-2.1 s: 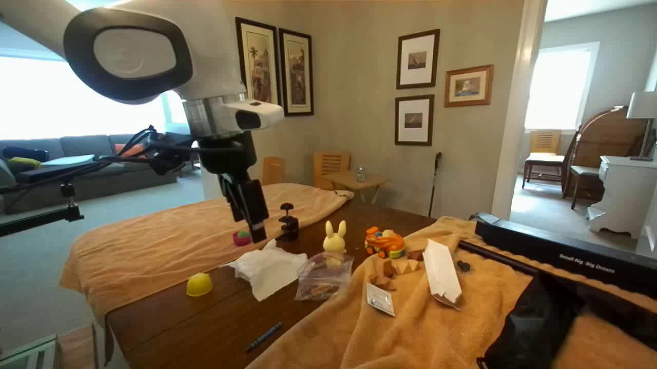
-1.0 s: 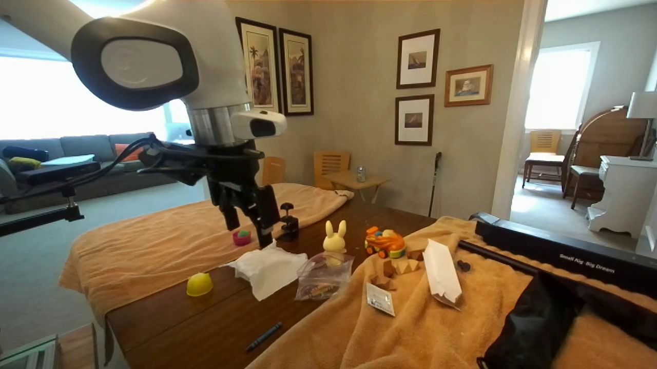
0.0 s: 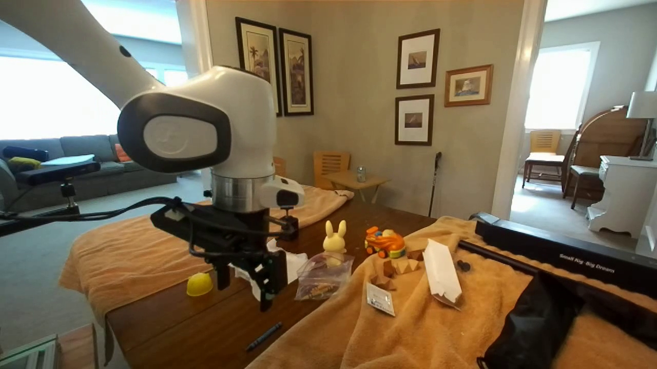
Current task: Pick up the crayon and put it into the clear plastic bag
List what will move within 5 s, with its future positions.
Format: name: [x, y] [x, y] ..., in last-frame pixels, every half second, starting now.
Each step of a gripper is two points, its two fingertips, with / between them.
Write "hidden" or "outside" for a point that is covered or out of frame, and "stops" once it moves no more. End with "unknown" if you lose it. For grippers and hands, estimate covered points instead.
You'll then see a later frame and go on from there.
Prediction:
gripper: [265, 307]/[226, 288] [273, 321]/[234, 302] [280, 323]/[242, 308] [270, 329]/[236, 311] [273, 332]/[241, 312] [272, 334]/[244, 312] [275, 341]/[245, 321] [279, 344]/[251, 324] [278, 348]/[253, 329] [274, 343]/[263, 334] [277, 344]/[259, 330]

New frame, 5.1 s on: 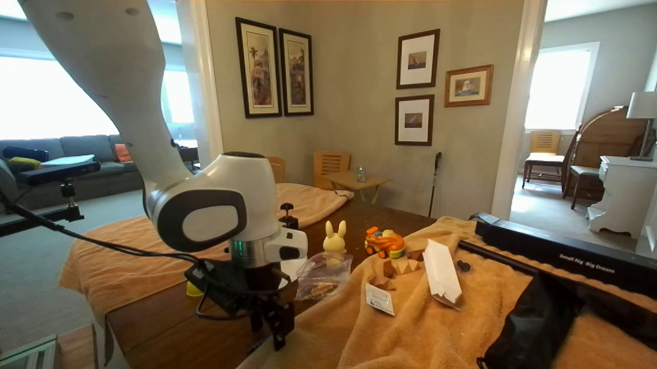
blue crayon: [265, 339] [265, 339] [265, 339] [265, 339] [265, 339] [263, 338] [260, 335] [259, 334] [255, 331] [252, 325] [258, 299]
gripper: [278, 344]/[259, 329] [280, 334]/[253, 314] [277, 324]/[250, 306] [274, 330]/[248, 311] [272, 333]/[246, 313] [268, 333]/[243, 313] [266, 331]/[241, 311] [266, 333]/[245, 316] [262, 326]/[253, 319] [261, 324]/[258, 322] [261, 295]/[258, 293]

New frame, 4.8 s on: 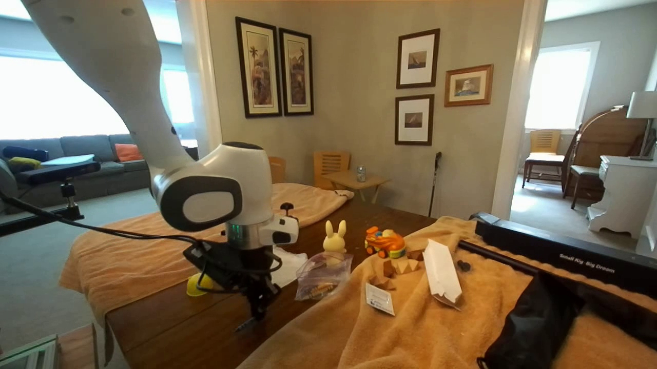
blue crayon: [253, 320] [265, 267] [293, 254] [313, 253] [321, 252] [327, 255] [328, 258] [325, 270] [322, 290] stops
gripper: [260, 318]/[257, 316] [273, 263]/[270, 261] [305, 249]/[302, 247] [325, 249]/[322, 247] [329, 250]/[327, 248] [337, 252]/[335, 250] [337, 252]/[335, 251] [333, 251]/[331, 250] [337, 254]/[328, 246] [344, 255]/[324, 238] [337, 262]/[317, 243]

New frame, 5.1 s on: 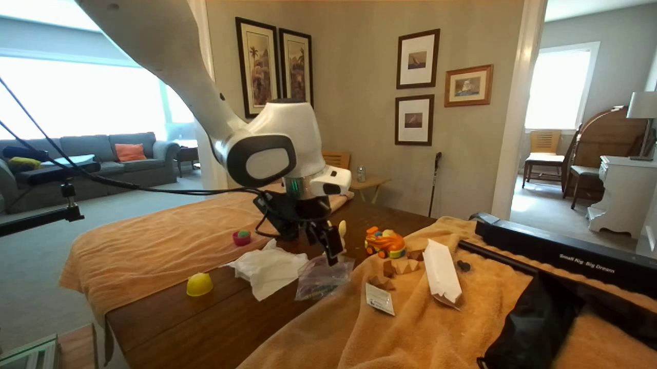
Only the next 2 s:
gripper: [333, 263]/[314, 244] [298, 244]/[280, 229] [280, 227]/[261, 218] [277, 216]/[258, 208] [277, 217]/[257, 208]

